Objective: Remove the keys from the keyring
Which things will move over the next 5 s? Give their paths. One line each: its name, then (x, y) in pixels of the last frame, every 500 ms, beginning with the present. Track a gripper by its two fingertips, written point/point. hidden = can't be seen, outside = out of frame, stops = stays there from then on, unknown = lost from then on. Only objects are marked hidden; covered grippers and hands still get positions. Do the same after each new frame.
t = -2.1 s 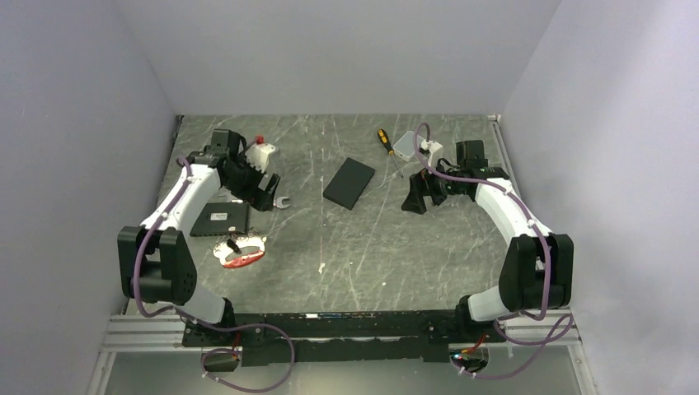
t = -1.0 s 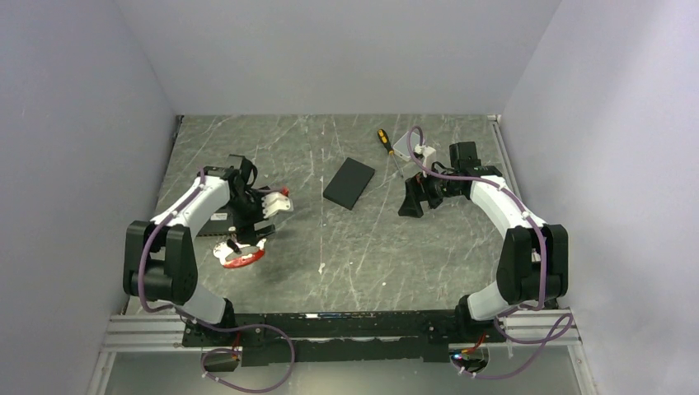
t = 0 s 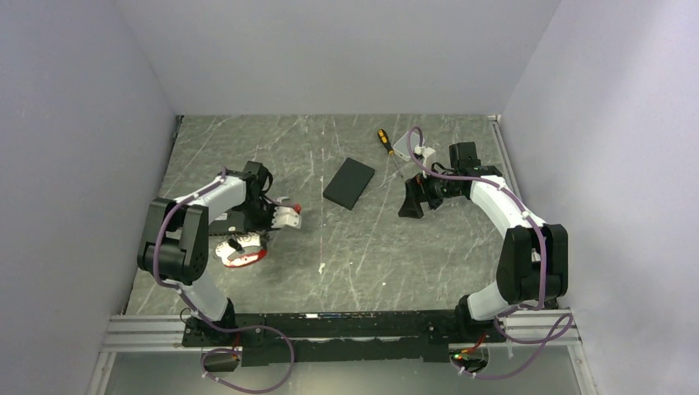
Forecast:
metal keyring plate with red handle: (241, 251) (282, 241) (313, 237) (324, 236) (327, 235) (329, 233) (337, 214) (339, 192) (346, 186) (355, 187) (357, 187)
small black-headed key: (235, 244) (272, 239) (303, 245) (315, 253) (315, 254) (316, 252) (324, 207) hidden hidden hidden hidden
robot's left gripper: (263, 232)/(263, 234) (297, 229)/(297, 229) (319, 212)/(319, 212) (321, 213)/(321, 213) (323, 213)/(323, 213) (319, 210)/(319, 210) (307, 194)/(316, 213) (312, 171)/(327, 196) (327, 188)/(331, 218) (326, 198)/(327, 204) (324, 202)/(324, 202)
robot's right gripper: (399, 213)/(416, 201) (398, 213)/(413, 201) (376, 215)/(389, 204) (351, 222)/(361, 215) (334, 224)/(337, 220) (333, 223)/(333, 223) (342, 202)/(342, 202) (342, 175)/(343, 176) (343, 185)/(343, 186) (344, 186)/(344, 187) (348, 173)/(354, 196)

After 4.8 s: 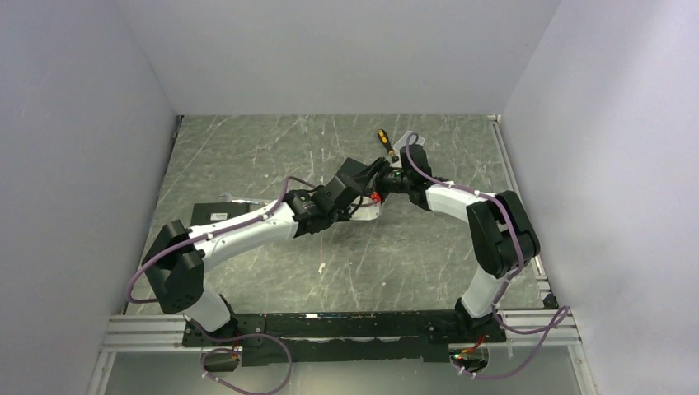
metal keyring plate with red handle: (360, 188) (343, 185) (344, 196) (348, 209) (352, 214) (350, 216) (347, 208) (346, 200) (346, 204) (346, 208) (346, 192)
small black-headed key: hidden hidden hidden (342, 236) (342, 243) (338, 244) (332, 236) (336, 217) (334, 227) (331, 237) hidden
robot's left gripper: (326, 200)/(326, 200) (321, 192)/(321, 192) (330, 200)/(330, 200) (339, 211)/(339, 211) (342, 216)/(342, 216) (341, 217)/(341, 218) (332, 200)/(332, 206) (331, 202)/(331, 202) (331, 205)/(331, 205) (333, 209)/(332, 210) (325, 183)/(327, 201)
robot's right gripper: (345, 180)/(349, 195) (370, 155)/(375, 177) (393, 158)/(406, 145) (386, 204)/(390, 177) (373, 217)/(372, 197) (363, 215)/(363, 214) (358, 206)/(358, 205) (359, 198)/(359, 196) (351, 214)/(351, 204) (350, 216)/(350, 216) (350, 199)/(350, 198)

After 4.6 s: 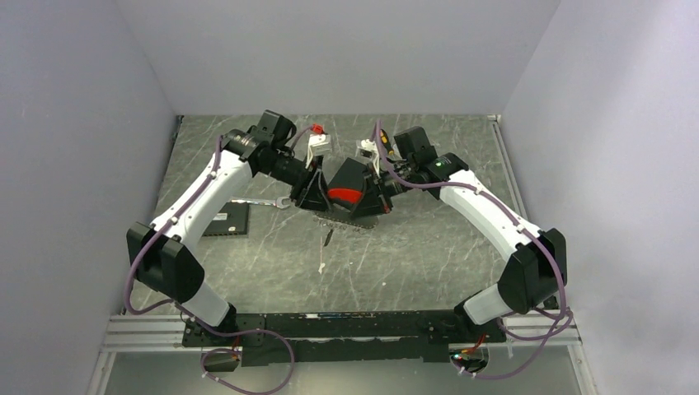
metal keyring plate with red handle: (346, 208) (346, 188) (345, 172) (344, 163) (343, 159) (343, 158) (343, 158) (343, 157) (344, 156) (356, 161) (359, 172)
robot's left gripper: (333, 202)/(333, 211) (319, 175)/(323, 195) (311, 184)/(316, 200) (321, 179)/(324, 195) (327, 170)/(329, 187) (331, 171)/(333, 184) (335, 174)/(336, 183) (337, 173)/(338, 184) (338, 172)/(339, 176) (337, 177)/(337, 177) (334, 184)/(334, 184)
robot's right gripper: (350, 216)/(349, 215) (350, 195)/(350, 194) (349, 178)/(349, 177) (346, 168)/(347, 168) (344, 164)/(345, 164) (344, 163)/(344, 162) (343, 163)/(343, 163) (343, 162)/(343, 162) (342, 163)/(343, 162) (355, 165)/(356, 165) (359, 174)/(360, 174)

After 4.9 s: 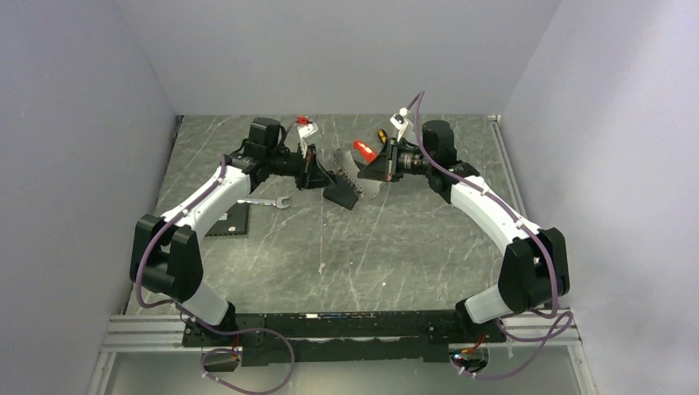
metal keyring plate with red handle: (359, 169) (359, 193) (356, 213) (348, 226) (341, 232) (340, 234) (336, 250) (341, 257) (346, 257) (344, 252) (339, 257)
robot's left gripper: (334, 183)/(334, 183) (331, 199)/(331, 199) (331, 217)/(331, 217) (329, 212)/(329, 212) (330, 211)/(330, 211) (336, 207)/(336, 207) (340, 223)/(340, 223) (342, 228)/(342, 228) (344, 233)/(344, 233) (344, 236)/(344, 236) (343, 242)/(343, 242)
robot's right gripper: (359, 173)/(360, 173) (359, 201)/(359, 201) (359, 220)/(360, 219) (361, 225)/(364, 225) (374, 205)/(379, 201) (384, 199)/(388, 193) (372, 212)/(373, 204) (355, 229)/(355, 223) (350, 234)/(349, 227) (351, 238)/(349, 229) (346, 232)/(345, 224)

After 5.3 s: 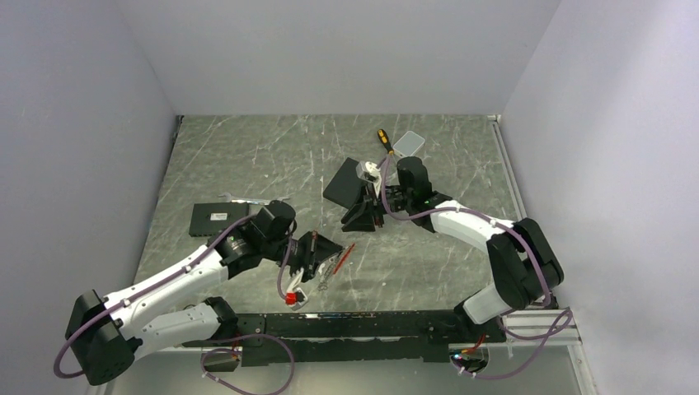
metal keyring plate with red handle: (335, 263) (331, 280) (335, 283) (337, 282) (333, 282) (327, 281) (326, 276) (331, 269) (338, 260) (337, 253) (335, 247)
robot's left gripper: (340, 250)/(340, 250) (341, 256)/(341, 256) (341, 260)/(341, 260) (340, 259)/(340, 259) (339, 256)/(339, 256) (341, 252)/(341, 252) (340, 250)/(340, 250) (342, 237)/(342, 237) (338, 230)/(338, 230) (333, 230)/(333, 230) (332, 234)/(332, 234)
robot's right gripper: (342, 229)/(341, 222) (331, 239)/(329, 232) (328, 256)/(324, 249) (340, 272)/(335, 264) (338, 271)/(332, 261) (334, 266)/(329, 257) (333, 266)/(328, 255) (334, 263)/(331, 257) (337, 256)/(336, 255) (338, 241)/(337, 239) (342, 240)/(341, 238)

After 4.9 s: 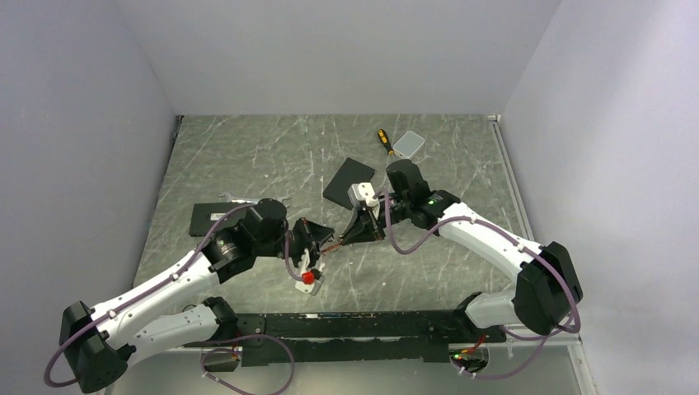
metal keyring plate with red handle: (335, 247) (334, 247) (332, 252) (333, 256) (325, 268) (319, 277) (313, 277) stops
robot's left gripper: (332, 232)/(332, 232) (331, 239)/(331, 239) (330, 245)/(330, 245) (325, 256)/(325, 256) (329, 279)/(329, 279) (327, 268)/(327, 268) (322, 276)/(322, 276) stops
robot's right gripper: (342, 241)/(341, 239) (341, 241)/(341, 238) (341, 248)/(340, 246) (337, 259)/(336, 256) (356, 264)/(353, 252) (360, 258)/(358, 247) (346, 263)/(344, 255) (335, 278)/(332, 271) (329, 282)/(326, 276) stops

